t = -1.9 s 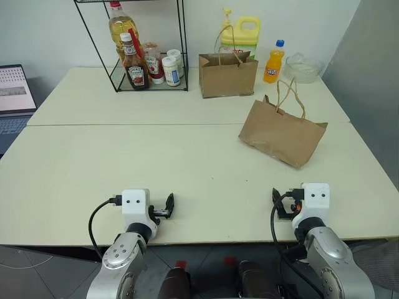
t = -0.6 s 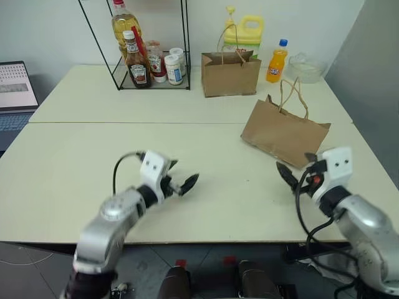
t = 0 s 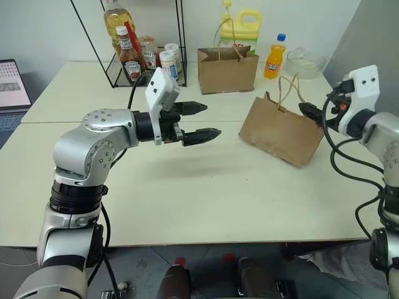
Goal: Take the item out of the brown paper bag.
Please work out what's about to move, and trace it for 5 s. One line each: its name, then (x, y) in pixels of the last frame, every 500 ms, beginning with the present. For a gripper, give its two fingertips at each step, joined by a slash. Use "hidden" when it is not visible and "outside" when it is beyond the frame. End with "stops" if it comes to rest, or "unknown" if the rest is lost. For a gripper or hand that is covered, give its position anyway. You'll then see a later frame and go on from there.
brown paper bag: (282, 130) (285, 130) (285, 129) (283, 126) (250, 125) (205, 126) (194, 134) (195, 135) (198, 134) (197, 134) (195, 140)
left gripper: (208, 107)/(221, 131) (205, 112)/(218, 136) (199, 113)/(213, 137) (198, 113)/(212, 138) (183, 118)/(199, 141) (156, 125)/(177, 146) (147, 131)/(170, 152) (150, 128)/(172, 148) (152, 116)/(171, 136) (151, 97)/(177, 111) (160, 104)/(185, 116)
right gripper: (299, 105)/(327, 95) (279, 105)/(277, 98) (279, 96)/(279, 92) (276, 90)/(277, 87) (240, 89)/(241, 86) (187, 95)/(189, 93) (173, 107)/(174, 104) (190, 110)/(195, 98) (219, 115)/(228, 92) (231, 129)/(250, 111) (242, 135)/(268, 121)

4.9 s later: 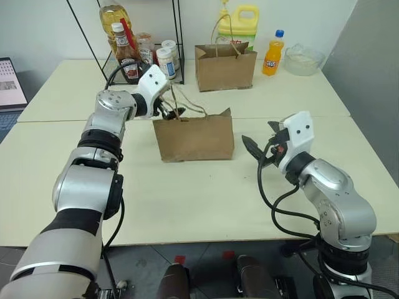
brown paper bag: (195, 136) (196, 156) (196, 174) (196, 179) (197, 178) (198, 177) (198, 177) (198, 176) (197, 176) (193, 176) (189, 175)
left gripper: (158, 99)/(186, 109) (171, 126)/(184, 146) (182, 149)/(180, 178) (190, 168)/(175, 199) (203, 189)/(191, 211) (209, 192)/(207, 200) (208, 188)/(207, 194) (207, 184)/(206, 188) (206, 182)/(206, 185) stops
right gripper: (242, 135)/(267, 121) (243, 132)/(268, 120) (244, 133)/(267, 120) (243, 159)/(261, 140) (246, 198)/(255, 171) (246, 225)/(247, 193) (234, 220)/(233, 196) (222, 215)/(219, 200) (216, 213)/(213, 204) (209, 213)/(206, 206) (200, 207)/(198, 203)

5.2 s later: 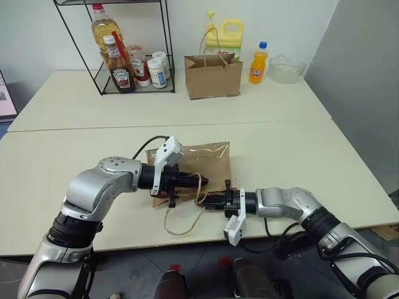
brown paper bag: (189, 174) (191, 171) (194, 165) (196, 164) (199, 162) (203, 161) (206, 160) (207, 160) (206, 161) (207, 159) (207, 154)
cola bottle with red cap: hidden hidden (191, 164) (193, 162) (196, 161) (199, 160) (201, 159) (202, 159) (202, 161) (209, 162) (220, 162)
left gripper: (208, 180)/(208, 183) (203, 155)/(203, 158) (201, 114)/(201, 117) (203, 112)/(203, 115) (205, 111)/(205, 113) (206, 107)/(206, 110) (206, 106)/(206, 108) (207, 105)/(207, 108) (207, 105)/(207, 107) (207, 104)/(207, 106) (205, 103)/(206, 105)
right gripper: (196, 204)/(196, 201) (196, 202)/(196, 199) (199, 199)/(200, 195) (214, 190)/(217, 178) (229, 181)/(235, 161) (192, 158)/(191, 153) (198, 153)/(194, 148) (206, 168)/(210, 154) (204, 173)/(206, 150) (211, 175)/(214, 148) (223, 176)/(228, 148)

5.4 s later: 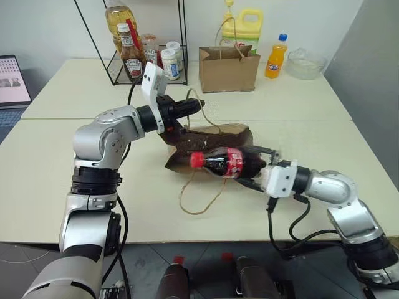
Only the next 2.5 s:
brown paper bag: (208, 150) (206, 144) (206, 144) (206, 145) (206, 136) (201, 132)
cola bottle with red cap: (229, 163) (274, 149) (286, 156) (282, 160) (281, 160) (279, 159)
left gripper: (204, 102)/(204, 104) (205, 103)/(205, 105) (206, 103)/(207, 106) (207, 104)/(207, 107) (193, 95)/(199, 99) (157, 98)/(178, 109)
right gripper: (233, 178)/(240, 147) (273, 162)/(283, 139) (283, 168)/(294, 149) (279, 173)/(291, 150) (264, 164)/(283, 146) (251, 165)/(276, 150)

